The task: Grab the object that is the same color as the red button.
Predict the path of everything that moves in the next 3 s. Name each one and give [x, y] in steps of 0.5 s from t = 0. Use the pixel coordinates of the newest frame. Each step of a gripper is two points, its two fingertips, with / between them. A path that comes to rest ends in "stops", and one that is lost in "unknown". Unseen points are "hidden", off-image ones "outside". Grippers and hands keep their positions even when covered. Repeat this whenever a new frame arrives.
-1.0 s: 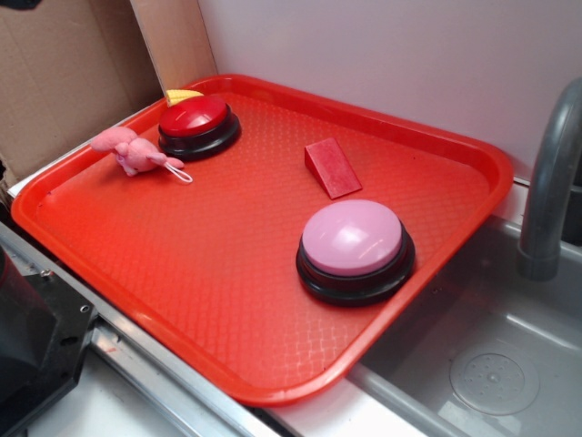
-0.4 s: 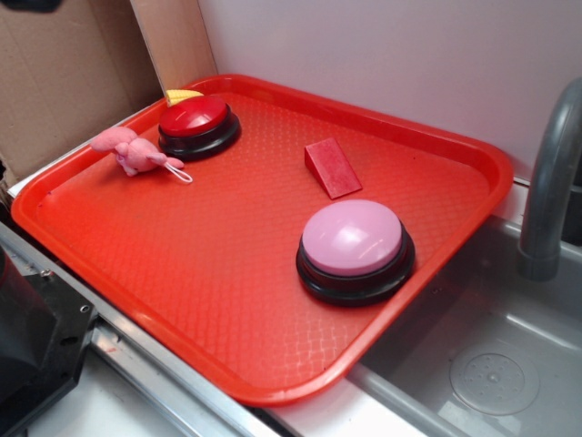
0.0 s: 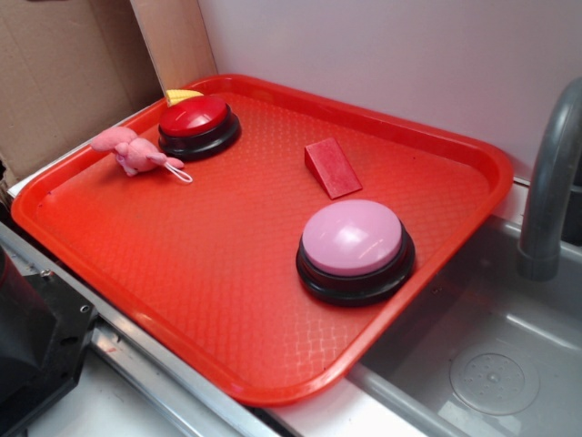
red wedge block: [332, 168] [332, 168] [332, 168] [332, 168] [332, 168] [320, 157] [266, 102]
robot's right gripper: [77, 6]/outside [188, 55]/[265, 28] [261, 126]/[328, 103] [287, 156]/[347, 133] [294, 162]/[347, 142] [298, 161]/[342, 145] [246, 91]/[295, 85]

